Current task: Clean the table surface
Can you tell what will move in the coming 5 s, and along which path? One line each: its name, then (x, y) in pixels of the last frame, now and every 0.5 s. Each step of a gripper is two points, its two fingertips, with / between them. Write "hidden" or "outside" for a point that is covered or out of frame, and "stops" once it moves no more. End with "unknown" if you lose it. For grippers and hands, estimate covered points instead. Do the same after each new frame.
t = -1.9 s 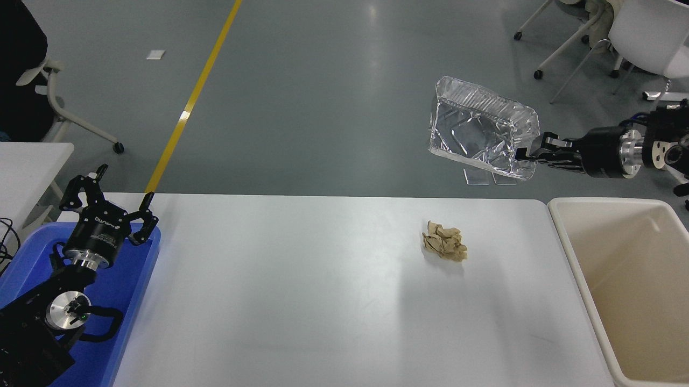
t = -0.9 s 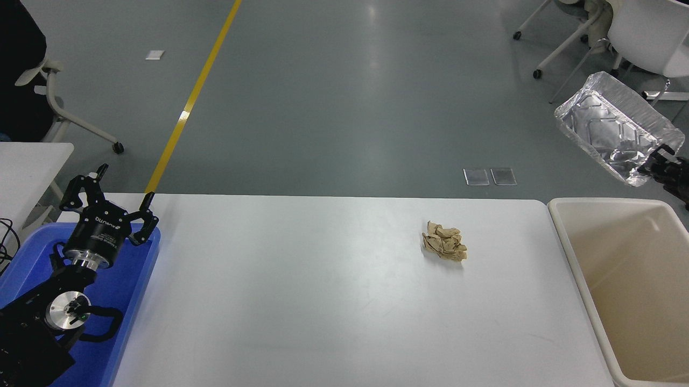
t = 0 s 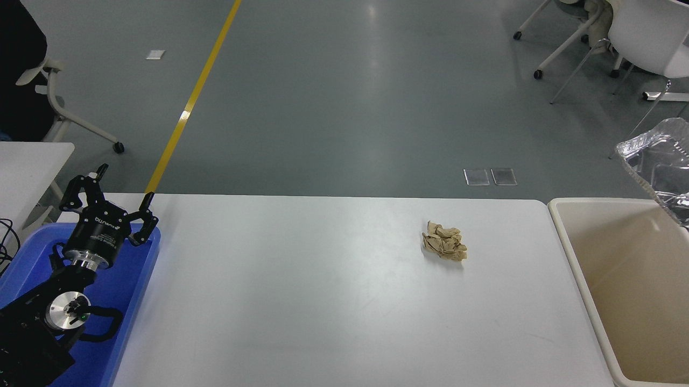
aluminum foil tray: (672, 174) (687, 205) (683, 238) (663, 263) (646, 279) (629, 295) hidden hidden hidden hidden hidden
robot's right gripper: outside outside outside (687, 309)/(687, 309) (674, 321)/(674, 321) (668, 312)/(683, 336) (660, 298)/(685, 342) (688, 227)/(688, 272) outside/(668, 196) (672, 102)/(630, 139) (632, 115)/(589, 147)

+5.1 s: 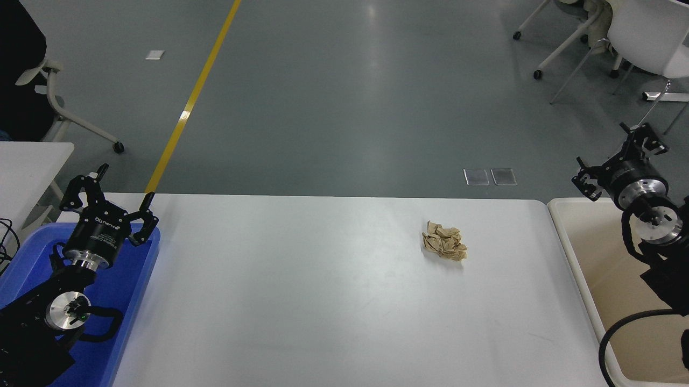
robot's right gripper: (623, 126)/(582, 157) (607, 158)/(570, 188) (606, 151)/(569, 182) (592, 118)/(558, 153) (565, 94)/(554, 137) (529, 101)/(546, 135) (453, 162)/(488, 171) (440, 221)/(474, 211) (424, 241)/(454, 227) (427, 241)/(457, 227) (430, 243)/(460, 229)

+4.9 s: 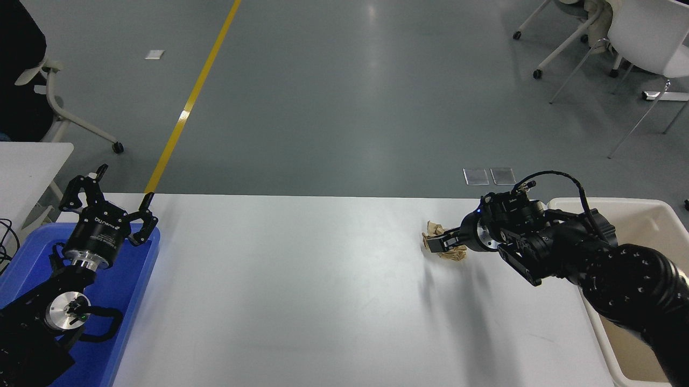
crumpled brown paper: (445, 242) (445, 242) (445, 242) (445, 242) (440, 239) (434, 225) (433, 177) (459, 130) (523, 90) (610, 80) (657, 83)
robot's right gripper: (429, 243)/(459, 229) (432, 250)/(462, 236) (431, 249)/(461, 236) (432, 250)/(458, 238) (442, 246)/(442, 246) (429, 232)/(429, 232) (438, 182)/(438, 182) (467, 131)/(467, 131) (536, 93)/(536, 93) (625, 86)/(625, 86) outside

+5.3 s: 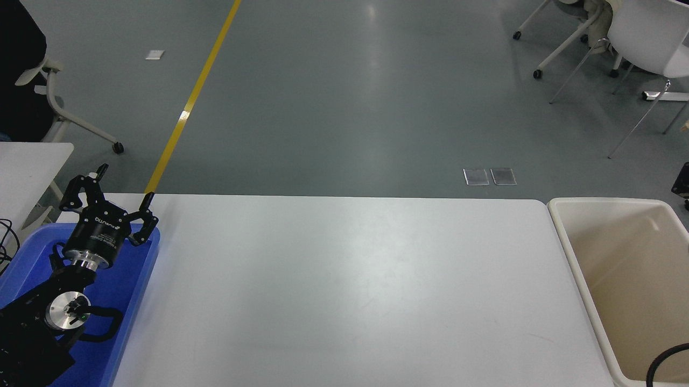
crumpled brown paper: hidden (688, 167) (670, 216) (662, 251) (657, 264) (645, 274) hidden hidden hidden hidden hidden
robot's right gripper: outside outside (665, 236)/(665, 236) (664, 260)/(664, 260) (668, 260)/(672, 269) (671, 246)/(688, 281) outside outside outside/(671, 135) (656, 89)/(608, 122) (584, 139)/(547, 168)

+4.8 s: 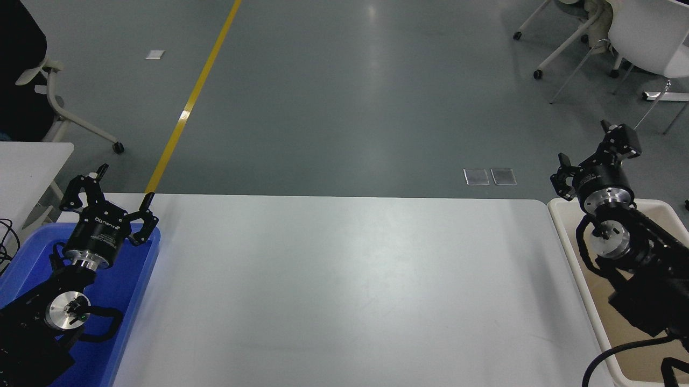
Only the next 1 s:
robot's right gripper: (603, 123)/(564, 152) (568, 148)/(532, 175) (570, 142)/(533, 168)

